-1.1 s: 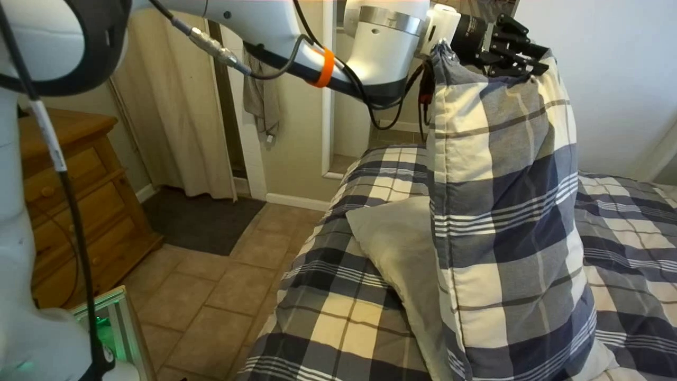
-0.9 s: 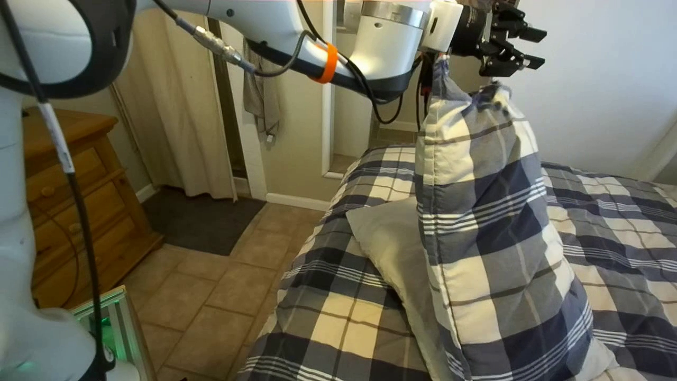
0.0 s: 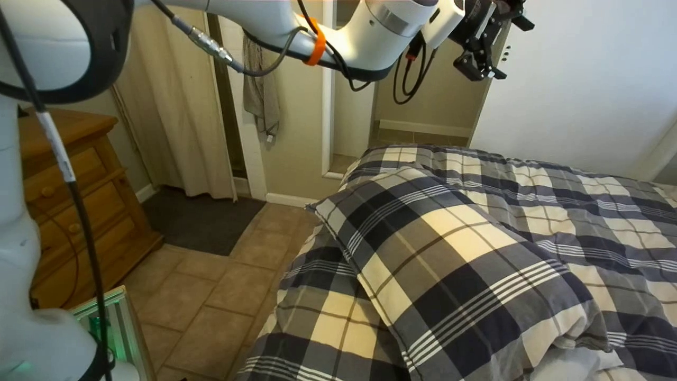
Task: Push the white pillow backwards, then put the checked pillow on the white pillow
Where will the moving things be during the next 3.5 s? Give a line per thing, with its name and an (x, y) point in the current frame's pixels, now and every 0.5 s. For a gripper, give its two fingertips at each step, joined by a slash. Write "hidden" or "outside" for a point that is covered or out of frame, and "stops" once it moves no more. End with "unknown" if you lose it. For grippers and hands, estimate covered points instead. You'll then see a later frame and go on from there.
gripper: (504, 75)/(529, 30) (456, 100)/(489, 66) (428, 102)/(465, 74) (405, 116)/(447, 94) (383, 135)/(426, 117) (366, 153)/(411, 136) (361, 174)/(411, 161) (358, 178)/(410, 165)

